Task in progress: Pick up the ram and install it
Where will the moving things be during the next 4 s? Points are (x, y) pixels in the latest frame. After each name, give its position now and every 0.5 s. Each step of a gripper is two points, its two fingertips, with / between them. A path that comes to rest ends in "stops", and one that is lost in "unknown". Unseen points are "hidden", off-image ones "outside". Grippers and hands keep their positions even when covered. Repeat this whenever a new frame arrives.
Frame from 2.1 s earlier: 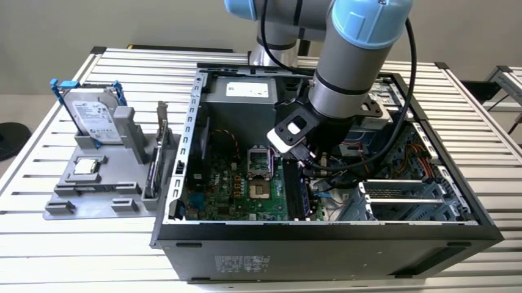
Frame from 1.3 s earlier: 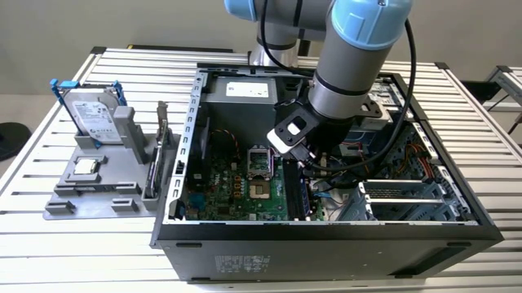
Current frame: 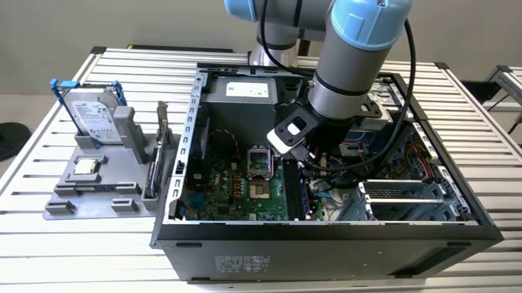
gripper: (303, 177)/(303, 177) (303, 177)/(303, 177) (303, 177)/(303, 177) (303, 177)/(303, 177) (304, 176)/(304, 176) (305, 171)/(305, 171) (308, 164)/(308, 164) (310, 156)/(310, 156) (313, 149)/(313, 149)

